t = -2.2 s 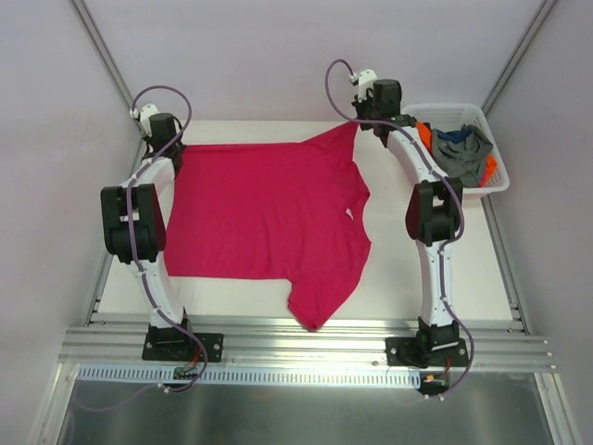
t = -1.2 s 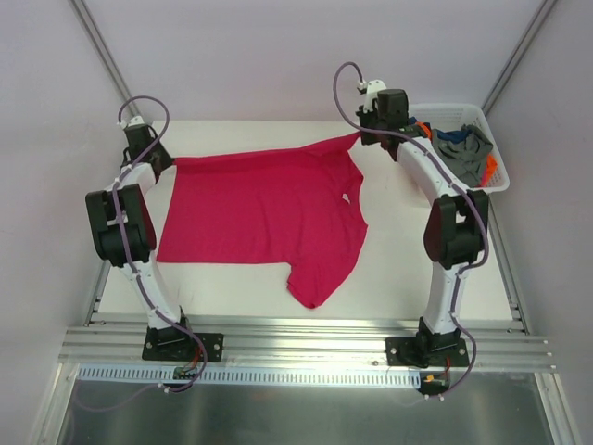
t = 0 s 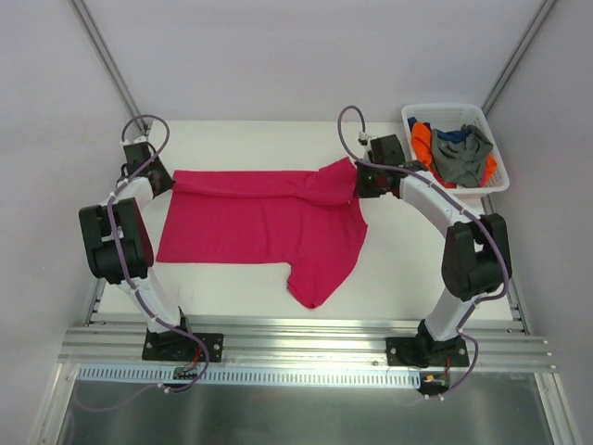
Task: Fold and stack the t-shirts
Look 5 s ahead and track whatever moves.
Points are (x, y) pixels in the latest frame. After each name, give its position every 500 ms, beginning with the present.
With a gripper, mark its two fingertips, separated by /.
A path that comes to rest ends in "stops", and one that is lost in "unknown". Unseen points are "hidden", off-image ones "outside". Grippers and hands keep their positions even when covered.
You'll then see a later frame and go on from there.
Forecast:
robot's left gripper: (169, 184)/(170, 184) (171, 194)/(172, 193) (168, 193)/(169, 193) (168, 194)/(168, 193) (142, 163)/(168, 149) (167, 162)/(187, 149) (174, 173)/(189, 162) (177, 177)/(191, 165) (177, 178)/(193, 164) stops
robot's right gripper: (355, 195)/(355, 195) (355, 204)/(355, 204) (354, 209)/(354, 209) (355, 218)/(356, 218) (350, 162)/(374, 165) (350, 174)/(367, 178) (350, 157)/(360, 160) (347, 163)/(354, 165) (347, 166)/(353, 168) (350, 173)/(350, 173) (357, 177)/(357, 177)

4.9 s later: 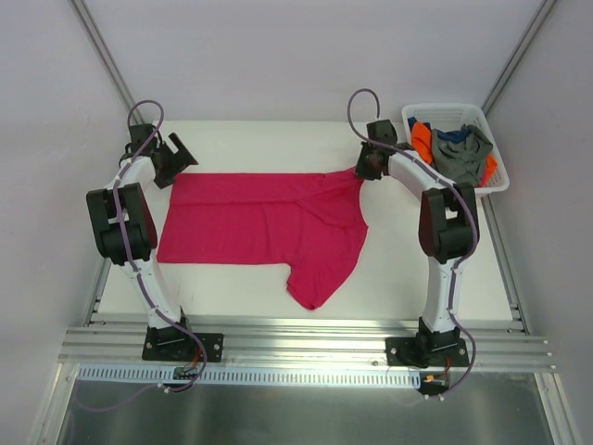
robot's left gripper: (176, 179)/(196, 162) (176, 179)/(196, 162) (174, 177)/(195, 160) (175, 179)/(196, 163) (174, 179)/(196, 163) (174, 179)/(196, 164) (174, 179)/(196, 164) (173, 179)/(196, 163) (173, 180)/(196, 165) (162, 249)/(178, 221) (149, 276)/(156, 248)
robot's right gripper: (357, 176)/(357, 176) (352, 188)/(366, 192) (338, 207)/(351, 210) (343, 218)/(353, 220) (345, 220)/(354, 222) (347, 223)/(353, 225) (352, 225)/(352, 225) (358, 218)/(358, 218) (352, 227)/(361, 229) (356, 245)/(373, 248) (350, 263)/(366, 268)

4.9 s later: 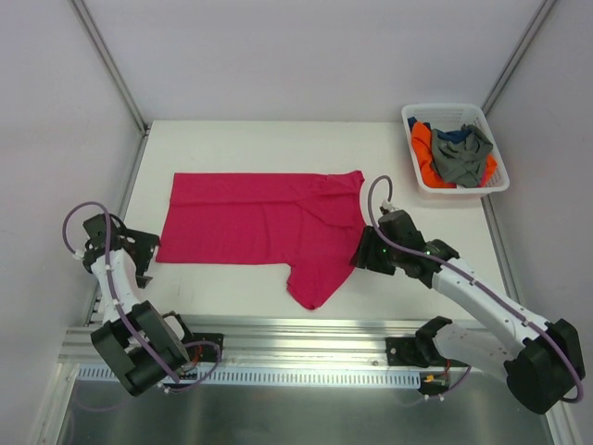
robot's left gripper: (150, 276)/(158, 247) (145, 267)/(151, 245) (149, 267)/(154, 248) (157, 259)/(162, 244) (159, 255)/(159, 255) (156, 257)/(156, 257) (156, 262)/(156, 262) (155, 263)/(156, 263) (155, 263)/(155, 263) (150, 255)/(150, 254) (148, 256)/(148, 256)
robot's right gripper: (351, 262)/(367, 266) (346, 259)/(361, 264) (345, 255)/(360, 260) (346, 256)/(362, 261) (338, 266)/(354, 269) (313, 295)/(332, 294) (306, 302)/(324, 300) (311, 305)/(325, 304) (319, 305)/(319, 305) (344, 283)/(344, 283) (364, 264)/(364, 264)

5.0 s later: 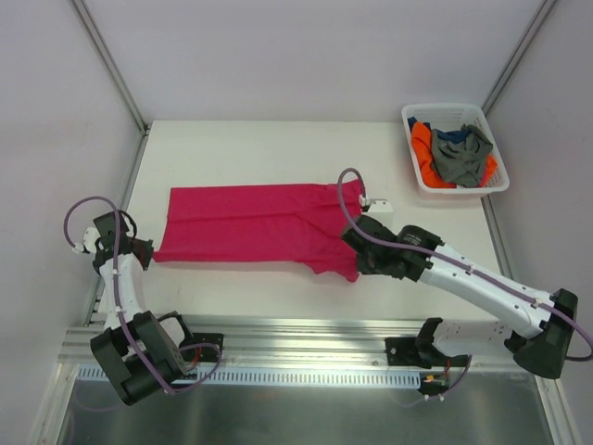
robot's left gripper: (147, 256)/(147, 255) (140, 246)/(140, 245) (139, 234)/(139, 233) (142, 218)/(143, 217) (147, 216)/(147, 215) (141, 219)/(142, 219) (141, 229)/(141, 229) (141, 235)/(142, 235) (146, 240)/(146, 239) (144, 227)/(144, 226) (144, 226)/(144, 226)
robot's right gripper: (364, 262)/(364, 262) (345, 222)/(345, 222) (328, 196)/(328, 196) (337, 190)/(337, 190) (338, 189)/(338, 189) (348, 195)/(348, 195) (356, 243)/(356, 243) (344, 232)/(344, 232) (335, 207)/(335, 207) (338, 197)/(338, 197) (345, 198)/(345, 198)

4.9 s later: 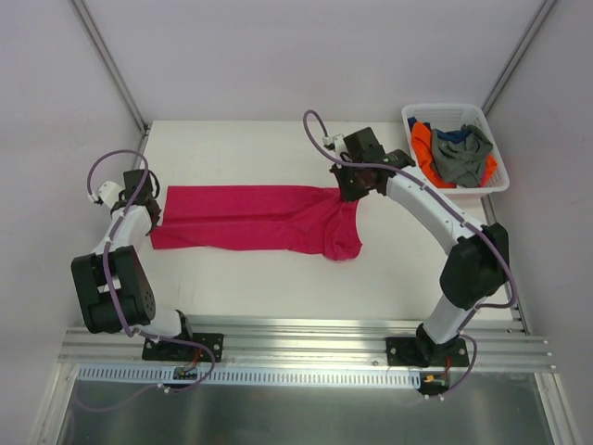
robot's left gripper: (144, 226)/(144, 226) (143, 225)/(143, 224) (143, 220)/(144, 220) (148, 211)/(149, 211) (151, 211)/(151, 211) (153, 209)/(154, 208) (155, 207)/(156, 207) (151, 210)/(165, 199) (185, 163)/(216, 153) (289, 213)/(319, 220) (296, 215)/(313, 217)
robot's right gripper: (343, 198)/(343, 198) (355, 199)/(355, 199) (353, 199)/(353, 199) (351, 204)/(351, 204) (347, 200)/(347, 200) (348, 196)/(348, 196) (348, 195)/(348, 195) (341, 197)/(351, 194) (345, 196)/(374, 198) (388, 232)/(420, 244) (409, 232)/(442, 247)

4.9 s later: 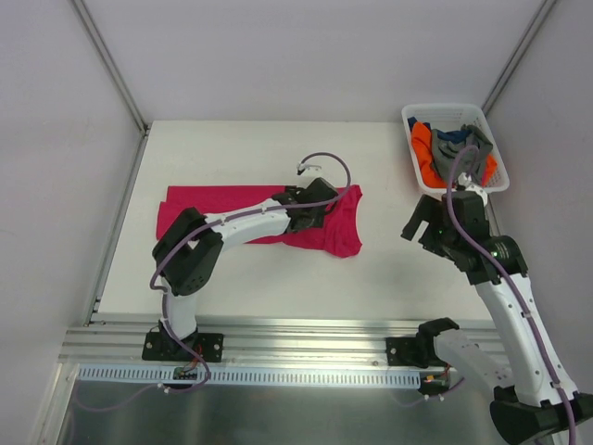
robot's left gripper: (294, 215)/(313, 218) (298, 216)/(310, 217) (303, 210)/(304, 210) (294, 197)/(294, 196) (281, 196)/(302, 194) (239, 184)/(272, 176) (203, 239)/(231, 222) (202, 242)/(229, 225) (202, 238)/(228, 221) (200, 234)/(228, 217) (187, 231)/(213, 211)
robot's right gripper: (406, 229)/(439, 244) (414, 238)/(448, 253) (417, 243)/(451, 258) (409, 252)/(443, 267) (402, 252)/(434, 265) (353, 241)/(380, 241) (333, 238)/(348, 234) (340, 239)/(340, 239) (355, 232)/(357, 232) (336, 217)/(347, 216) (339, 250)/(348, 250)

